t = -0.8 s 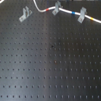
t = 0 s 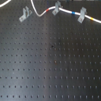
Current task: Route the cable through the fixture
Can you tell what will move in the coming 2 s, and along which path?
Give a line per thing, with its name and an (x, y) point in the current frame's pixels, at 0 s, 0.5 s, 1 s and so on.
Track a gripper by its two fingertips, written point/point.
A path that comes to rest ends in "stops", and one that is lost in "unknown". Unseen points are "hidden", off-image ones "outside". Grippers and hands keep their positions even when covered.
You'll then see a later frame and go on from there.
robot gripper: outside outside outside (22, 5)/(23, 3) (21, 7)/(22, 5)

